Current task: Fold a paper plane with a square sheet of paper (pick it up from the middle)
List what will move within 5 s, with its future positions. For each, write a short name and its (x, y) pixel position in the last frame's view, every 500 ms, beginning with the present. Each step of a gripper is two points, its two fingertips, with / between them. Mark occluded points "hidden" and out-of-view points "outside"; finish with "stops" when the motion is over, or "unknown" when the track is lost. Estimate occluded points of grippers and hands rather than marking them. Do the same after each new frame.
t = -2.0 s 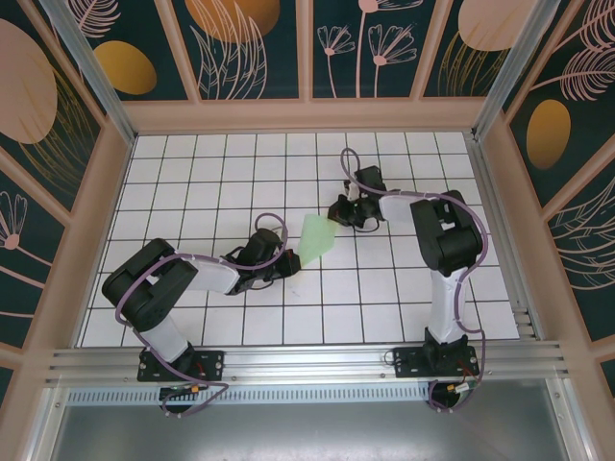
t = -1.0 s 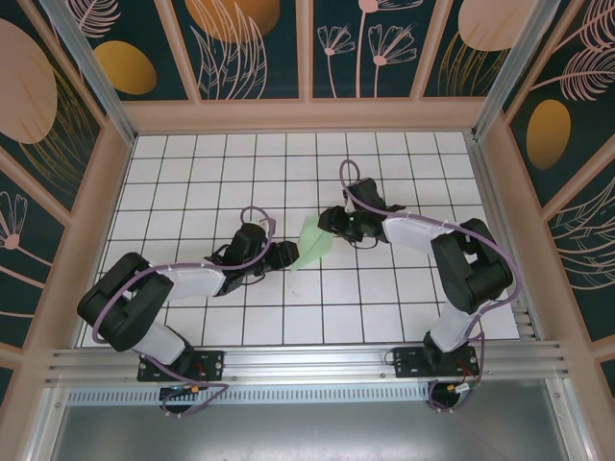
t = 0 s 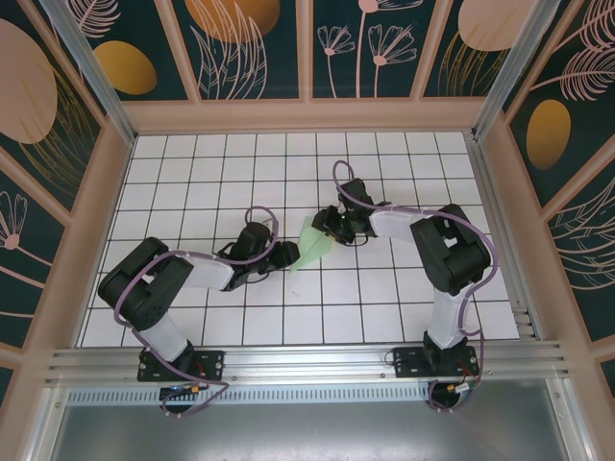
light green folded paper: (314, 240) (311, 234) (307, 228) (305, 222) (306, 219) (306, 216) (287, 209) (262, 202) (268, 214) (273, 226) (280, 234)
robot's left gripper: (290, 255)/(298, 252) (293, 255)/(300, 253) (287, 253)/(298, 248) (286, 236)/(298, 228) (296, 233)/(300, 228) (299, 229)/(300, 228) (297, 231)/(298, 230) (261, 214)/(262, 214) (264, 228)/(267, 228) (266, 228)/(293, 232) (232, 230)/(263, 222)
robot's right gripper: (315, 226)/(326, 233) (310, 227)/(318, 233) (308, 232)/(308, 232) (306, 209)/(306, 209) (307, 202)/(307, 202) (305, 208)/(305, 208) (315, 206)/(323, 210) (351, 207)/(370, 216) (364, 208)/(384, 219) (365, 211)/(384, 222) (292, 226)/(302, 228)

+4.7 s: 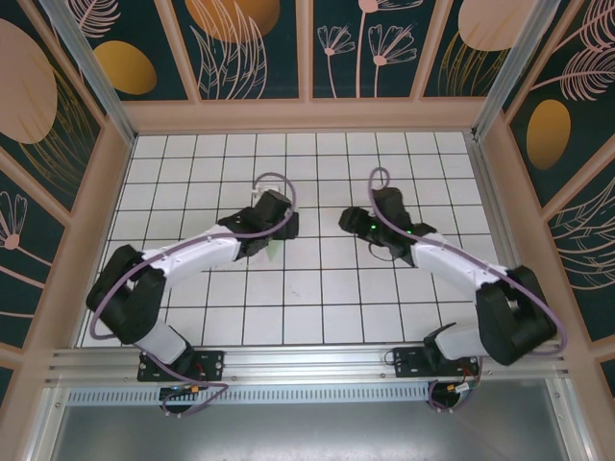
light green folded paper: (275, 230) (283, 237) (291, 244) (298, 249) (302, 250) stops
robot's left gripper: (257, 219)/(289, 220) (219, 237)/(248, 224) (217, 241)/(243, 226) (222, 241)/(248, 227) (229, 239)/(254, 225) (237, 240)/(260, 227) (245, 243)/(265, 231) (256, 250)/(275, 240) (259, 253)/(278, 242) (271, 260)/(285, 251) (281, 269)/(292, 259)
robot's right gripper: (345, 219)/(361, 226) (274, 228)/(277, 229) (271, 243)/(273, 243) (302, 268)/(306, 266) (303, 246)/(310, 245) (307, 252)/(313, 252) (312, 252)/(318, 252) (313, 249)/(319, 249) (305, 249)/(309, 249) (311, 255)/(314, 255) (312, 254)/(315, 254)

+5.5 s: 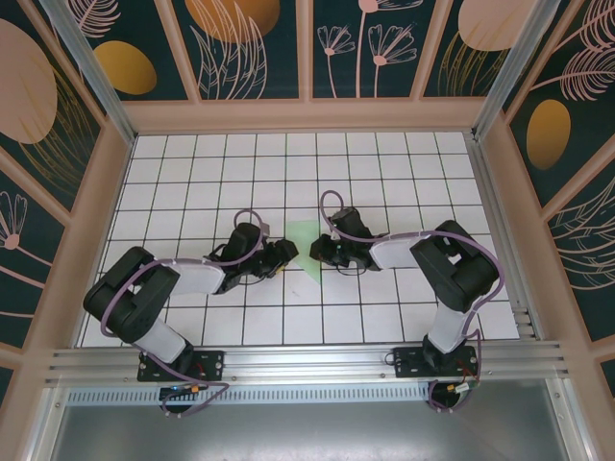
robot's left gripper: (287, 262)/(298, 252) (290, 259)/(301, 250) (291, 258)/(302, 249) (286, 257)/(298, 249) (294, 254)/(299, 250) (294, 249)/(294, 249) (293, 248)/(293, 247) (292, 248)/(293, 248) (290, 250)/(294, 246) (292, 243)/(294, 242) (293, 243)/(294, 243)
robot's right gripper: (313, 253)/(315, 254) (313, 253)/(315, 254) (313, 253)/(315, 254) (312, 253)/(315, 254) (313, 253)/(316, 254) (318, 248)/(328, 249) (305, 260)/(317, 253) (297, 270)/(307, 261) (303, 264)/(306, 261) stops

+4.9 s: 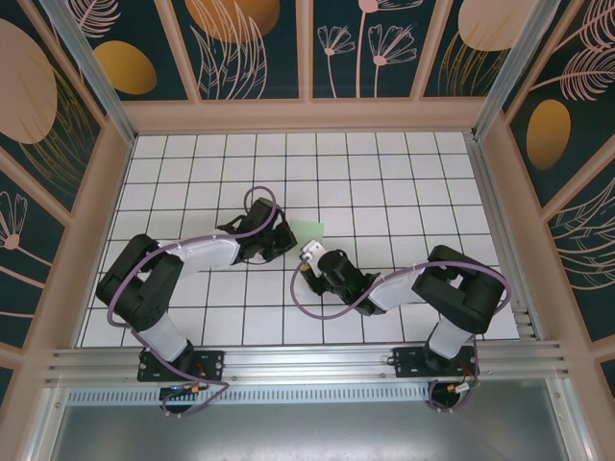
light green folded paper: (306, 245) (306, 244) (304, 244) (305, 245) (309, 246) (311, 247) (316, 250) stops
robot's left gripper: (293, 243)/(294, 243) (294, 243)/(294, 243) (289, 242)/(296, 238) (271, 236)/(285, 226) (281, 238)/(293, 232) (291, 240)/(302, 235) (298, 241)/(308, 236) (307, 239)/(317, 234) stops
robot's right gripper: (306, 267)/(310, 263) (302, 261)/(309, 255) (303, 254)/(303, 254) (305, 255)/(305, 255) (315, 250)/(315, 250) (318, 250)/(318, 250) (325, 247)/(325, 247) (325, 252)/(325, 252) stops

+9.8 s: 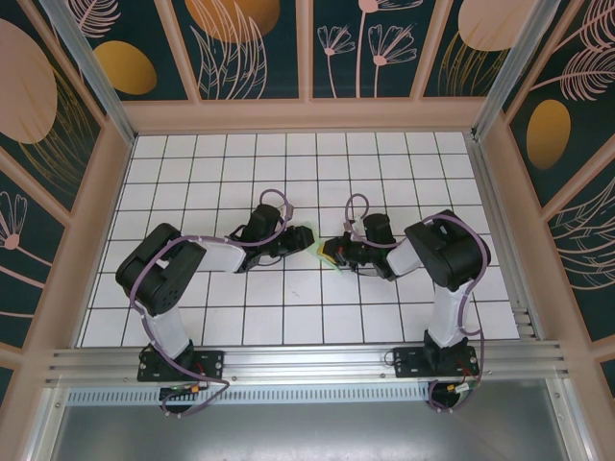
robot's left gripper: (306, 241)/(314, 238) (306, 243)/(313, 240) (305, 242)/(312, 239) (305, 242)/(312, 239) (305, 242)/(313, 238) (305, 241)/(313, 238) (296, 227)/(305, 222) (298, 234)/(307, 229) (298, 239)/(307, 235) (300, 241)/(309, 237) (304, 239)/(312, 235)

